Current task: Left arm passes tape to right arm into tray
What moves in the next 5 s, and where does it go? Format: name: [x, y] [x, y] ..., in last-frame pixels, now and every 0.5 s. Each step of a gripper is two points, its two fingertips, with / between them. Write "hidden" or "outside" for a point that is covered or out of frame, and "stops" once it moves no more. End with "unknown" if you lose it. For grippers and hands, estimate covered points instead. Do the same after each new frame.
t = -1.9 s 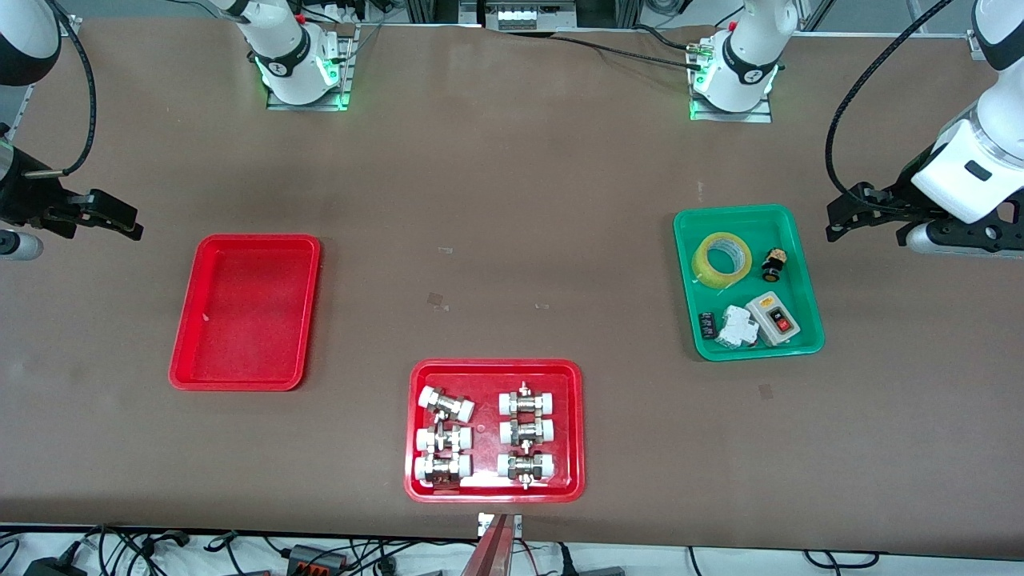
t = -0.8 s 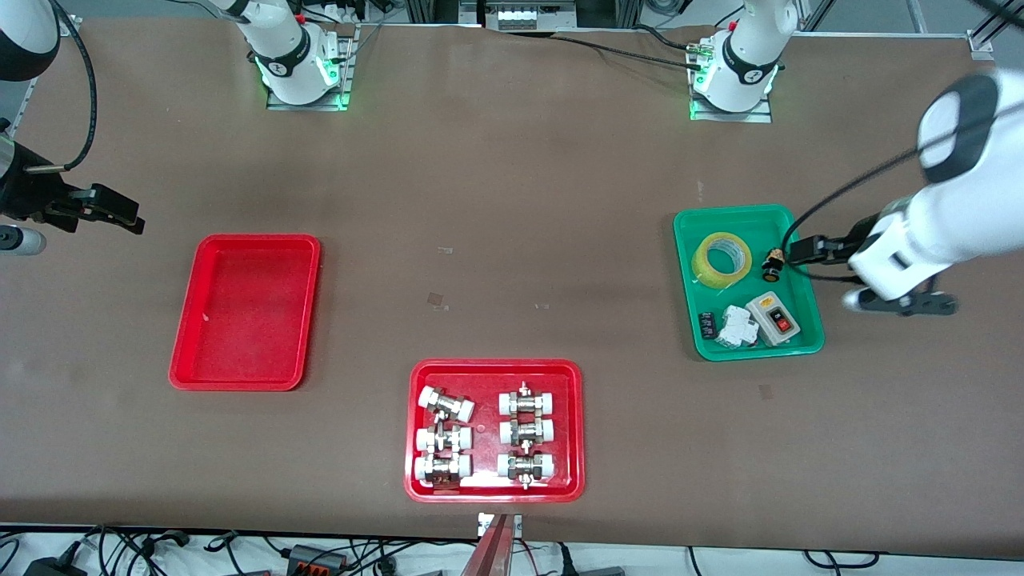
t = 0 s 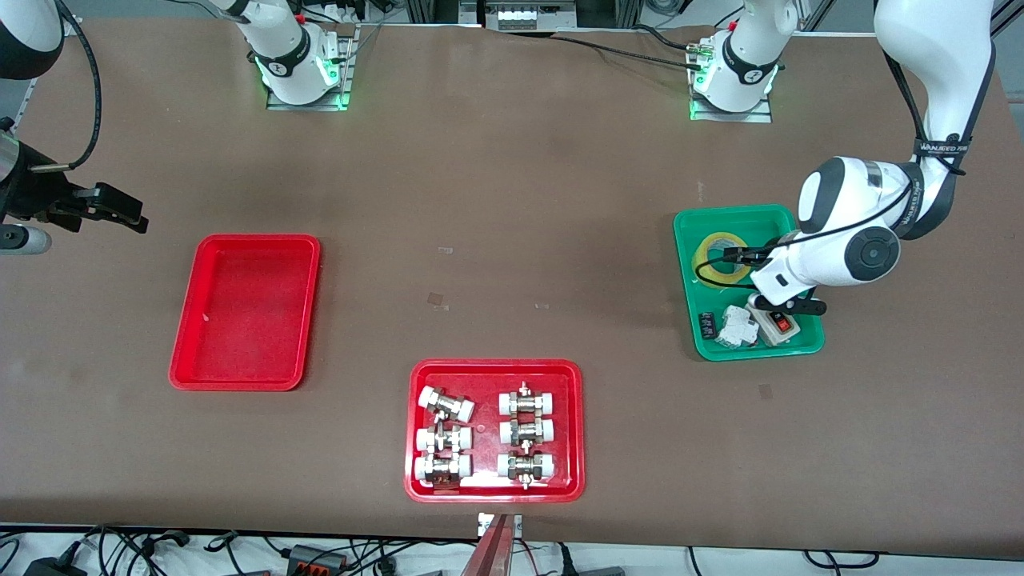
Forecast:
yellow tape roll: [722, 259] [722, 259] [722, 259] [722, 259] [722, 258] [695, 256] [606, 270] [531, 294] [486, 312] [477, 318] [476, 321]
robot's left gripper: [729, 257]/[772, 261] [729, 255]/[769, 258] [730, 256]/[761, 258] [731, 257]/[753, 258] [738, 257]/[747, 257] [723, 255]/[734, 257] [627, 269]/[637, 273] [542, 296]/[551, 299] [499, 315]/[508, 316] stops
robot's right gripper: [81, 226]/[142, 227] [84, 221]/[145, 222] [84, 221]/[145, 222] [84, 220]/[145, 222] [83, 220]/[144, 222] [89, 219]/[150, 220] [133, 215]/[186, 210] [257, 242]/[292, 226] [358, 276]/[390, 254] [415, 307]/[448, 282] [436, 320]/[469, 299]

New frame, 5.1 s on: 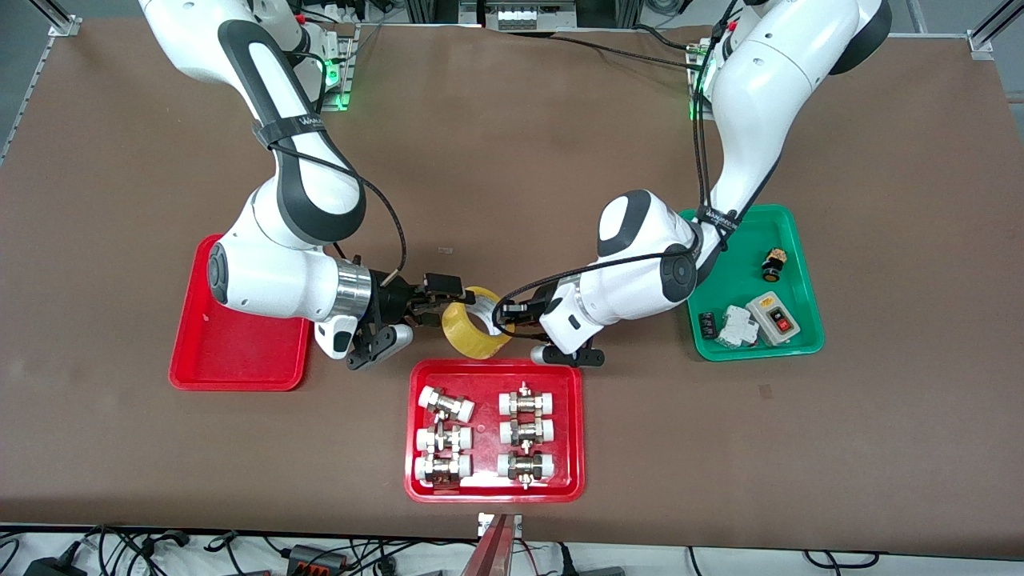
yellow tape roll: [475, 322] [476, 322] [476, 323] [477, 323] [478, 324] [478, 324] [474, 322] [388, 319] [280, 316] [263, 311] [261, 306]
robot's left gripper: [493, 321]/[502, 322] [493, 321]/[502, 322] [493, 321]/[502, 322] [493, 321]/[502, 322] [493, 321]/[502, 322] [503, 334]/[521, 336] [650, 330]/[700, 337] [813, 310]/[864, 304] [817, 284]/[876, 278] [798, 270]/[857, 260] [812, 266]/[872, 255]
robot's right gripper: [439, 320]/[472, 299] [443, 330]/[475, 309] [449, 332]/[478, 310] [453, 333]/[475, 316] [454, 332]/[471, 318] [457, 332]/[474, 318] [454, 330]/[471, 315] [352, 331]/[367, 321] [242, 319]/[252, 314] [241, 313]/[249, 310] [239, 308]/[246, 304]

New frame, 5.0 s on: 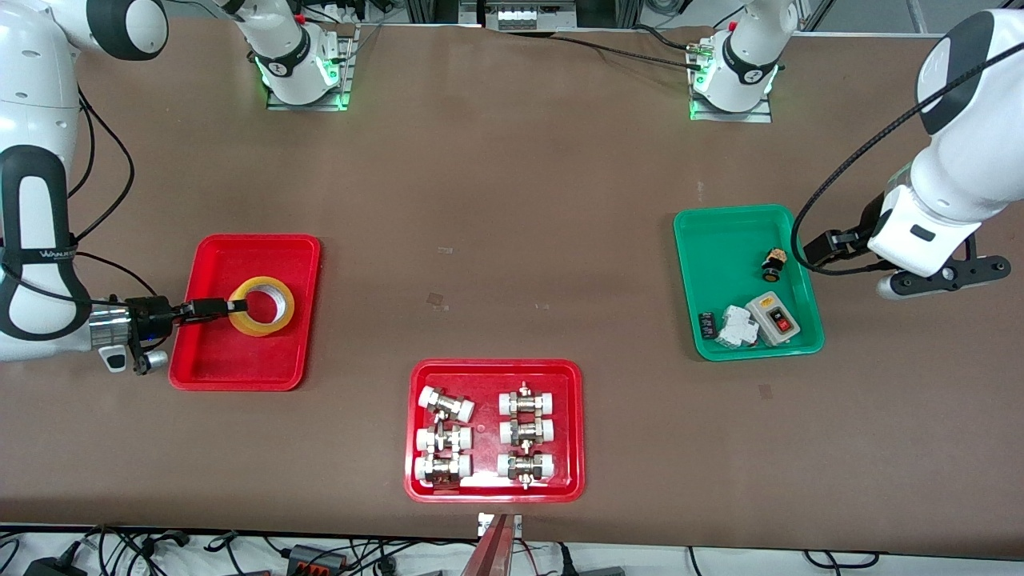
yellow tape roll: [261, 306] [242, 320] [242, 322] [247, 326] [249, 339] stops
robot's left gripper: [812, 265]/[872, 254] [824, 254]/[890, 250] [822, 243]/[885, 239] [816, 225]/[877, 220] stops
robot's right gripper: [239, 308]/[247, 304] [228, 314]/[243, 306] [228, 318]/[246, 308] [221, 328]/[251, 311] [190, 328]/[228, 311] [179, 322]/[227, 307] [148, 278]/[205, 276] [110, 288]/[170, 288] [52, 279]/[120, 279] [75, 267]/[139, 265] [80, 228]/[144, 226]

